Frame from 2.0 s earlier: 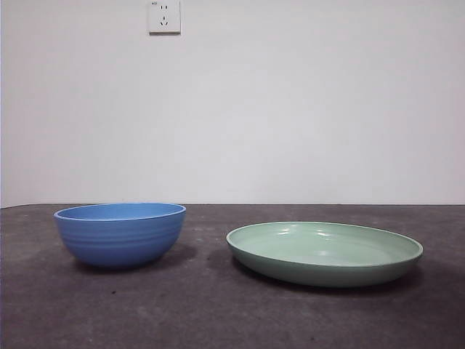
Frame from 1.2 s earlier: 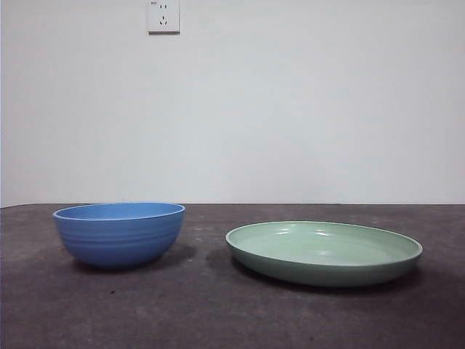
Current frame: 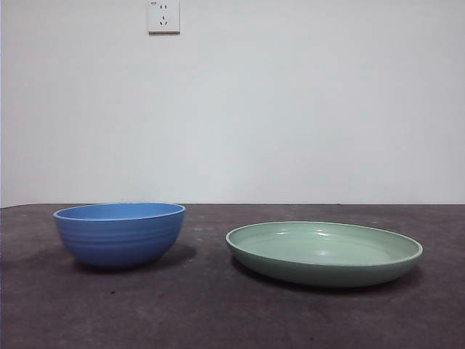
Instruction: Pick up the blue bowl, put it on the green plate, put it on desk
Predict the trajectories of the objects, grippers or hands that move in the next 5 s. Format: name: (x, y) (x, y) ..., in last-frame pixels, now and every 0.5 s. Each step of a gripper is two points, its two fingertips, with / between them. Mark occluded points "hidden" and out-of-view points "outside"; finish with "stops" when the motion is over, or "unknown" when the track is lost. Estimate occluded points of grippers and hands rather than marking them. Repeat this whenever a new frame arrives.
blue bowl: (119, 236) (119, 236) (119, 236) (119, 236) (119, 236) (119, 236) (119, 236) (119, 236) (126, 217) (174, 172) (256, 159)
left gripper: outside (35, 15)/(30, 23) (43, 16)/(26, 36) (59, 2)/(6, 62) (66, 46)/(2, 105) (81, 149)/(9, 192) (99, 211)/(33, 239) (91, 222)/(56, 235) (76, 210)/(68, 212) (123, 164)/(114, 164) (202, 150)/(194, 152)

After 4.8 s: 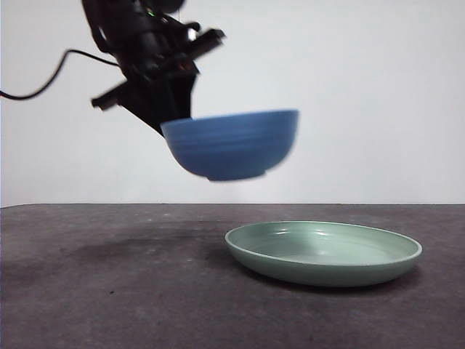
blue bowl: (230, 145) (300, 183) (332, 218) (322, 228) (318, 232) stops
left gripper: (177, 137)/(169, 139) (245, 174)/(237, 175) (279, 205)/(271, 204) (291, 211)/(257, 213) (300, 190)/(243, 198) (282, 67)/(218, 94) outside outside outside outside outside
right gripper: outside outside outside outside outside outside outside (428, 39)/(464, 73) (413, 176)/(464, 201) (397, 228)/(446, 244) (396, 247)/(426, 256)

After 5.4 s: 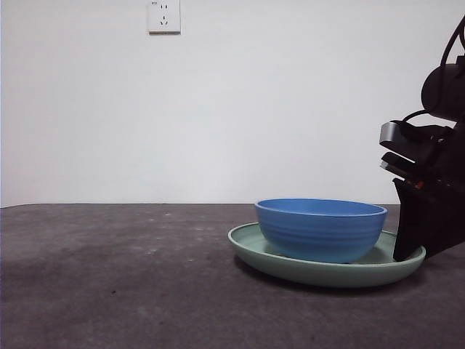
blue bowl: (320, 231) (308, 202) (214, 185) (201, 235) stops
green plate: (327, 253) (320, 225) (219, 209) (205, 259) stops
right gripper: (397, 260)/(411, 265) (380, 208)/(395, 207) (293, 198)/(306, 197) (280, 249)/(295, 248) (288, 167)/(337, 185) (297, 111)/(364, 142) outside outside outside outside outside

